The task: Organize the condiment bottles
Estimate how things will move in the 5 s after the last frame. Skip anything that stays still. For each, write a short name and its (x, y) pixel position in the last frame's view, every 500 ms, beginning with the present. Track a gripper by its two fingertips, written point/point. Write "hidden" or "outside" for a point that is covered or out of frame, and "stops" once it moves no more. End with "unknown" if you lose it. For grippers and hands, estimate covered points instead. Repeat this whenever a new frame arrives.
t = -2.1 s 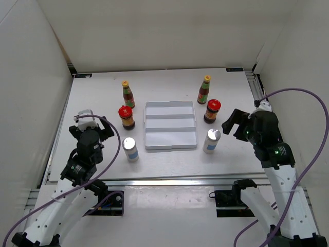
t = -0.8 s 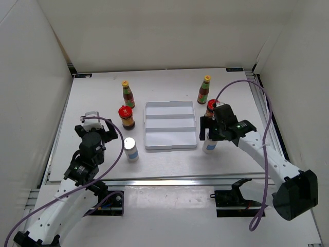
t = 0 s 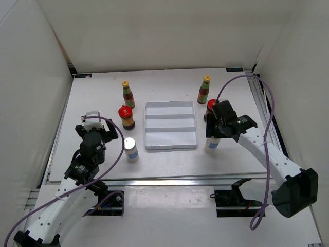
white shaker with silver lid: (213, 140) (197, 126) (188, 133) stops
white shaker with silver lid: (131, 149) (131, 149) (131, 149) (131, 149) (131, 149) (131, 149) (131, 149) (133, 141) (145, 130) (153, 130) (153, 131)
robot's left gripper: (92, 126)/(112, 123) (92, 126)/(112, 123) (92, 126)/(112, 123) (100, 124)/(119, 123) (124, 127)/(140, 130) (124, 138)/(141, 139) (125, 145)/(140, 144) (125, 140)/(138, 139) (139, 122)/(153, 122) (148, 125)/(160, 126) (146, 122)/(163, 124)
robot's right gripper: (208, 134)/(220, 134) (188, 119)/(200, 118) (181, 129)/(194, 127) (192, 109)/(212, 107) (202, 120)/(222, 118) (199, 121)/(219, 118) (199, 121)/(219, 118) (199, 121)/(219, 118) (205, 121)/(225, 119) (208, 124)/(229, 122) (210, 125)/(231, 123)

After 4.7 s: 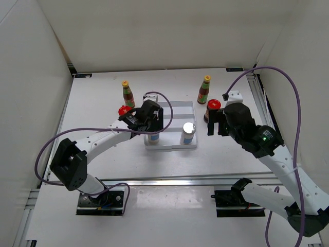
red-lidded sauce jar: (212, 111) (212, 111) (212, 111) (212, 111) (212, 111) (212, 111) (201, 103) (192, 107) (188, 113) (188, 115) (189, 115)
robot's left gripper: (147, 125)/(161, 126) (144, 111)/(162, 113) (108, 122)/(127, 125) stops
robot's right gripper: (209, 125)/(229, 122) (209, 124)/(230, 122) (209, 105)/(228, 106) (202, 111)/(219, 110) (205, 107)/(222, 108) (207, 110)/(219, 111) (197, 103)/(210, 102) (186, 107)/(198, 104) (183, 115)/(194, 113) (183, 117)/(194, 115) (181, 115)/(196, 112)

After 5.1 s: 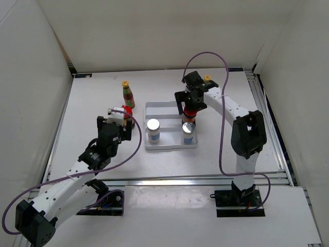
red-lidded sauce jar: (126, 117) (126, 117) (126, 117) (126, 118) (123, 119) (123, 119) (123, 118) (121, 119) (138, 103) (148, 110) (152, 114)
robot's left gripper: (108, 123)/(127, 126) (111, 122)/(130, 125) (120, 105)/(137, 106) (119, 107)/(135, 106) (113, 109)/(130, 107) (113, 116)/(129, 114) (115, 118)/(128, 116) (112, 119)/(126, 118) (130, 100)/(144, 101) (142, 109)/(155, 111) (148, 112)/(160, 115)
robot's right gripper: (180, 114)/(196, 111) (195, 86)/(215, 84) (202, 102)/(221, 100) (202, 103)/(221, 101) (201, 105)/(220, 103) (200, 106)/(219, 104) (199, 110)/(217, 108) (199, 112)/(217, 110) (200, 113)/(218, 110) (203, 115)/(222, 112) (203, 117)/(222, 113)

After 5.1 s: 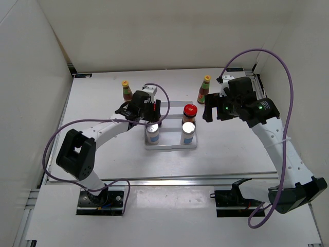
yellow-capped sauce bottle: (204, 90) (204, 90) (204, 90) (204, 90) (204, 90) (204, 90) (199, 90) (191, 90) (188, 100) stops
robot's left gripper: (148, 113)/(160, 116) (146, 112)/(159, 115) (142, 94)/(159, 97) (105, 116)/(124, 117) (100, 115)/(119, 113) (100, 114)/(119, 112) (101, 115)/(120, 112) stops
robot's right gripper: (204, 116)/(222, 113) (204, 118)/(223, 114) (206, 116)/(224, 114) (208, 89)/(225, 91) (195, 84)/(211, 84) (201, 85)/(211, 86) (203, 83)/(210, 83) (187, 78)/(195, 77) (185, 95)/(192, 93) (184, 97)/(192, 96) (182, 87)/(199, 84)

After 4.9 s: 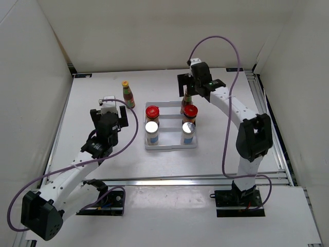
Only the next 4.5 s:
yellow-capped sauce bottle: (128, 95) (128, 95) (128, 95) (127, 95) (131, 93) (144, 91) (152, 101) stops
robot's left gripper: (102, 115)/(121, 113) (109, 99)/(126, 98) (120, 84)/(136, 84) (120, 89)/(130, 88) (122, 88)/(130, 88) (144, 79)/(152, 80) (150, 92)/(157, 94) (148, 88)/(162, 92) (138, 63)/(155, 67) (97, 102)/(117, 103)
robot's right gripper: (180, 91)/(197, 89) (203, 74)/(224, 70) (207, 97)/(226, 92) (212, 100)/(232, 94) (211, 106)/(230, 100) (212, 109)/(231, 102) (213, 112)/(232, 105) (213, 113)/(232, 107) (217, 109)/(238, 107) (217, 113)/(238, 110)

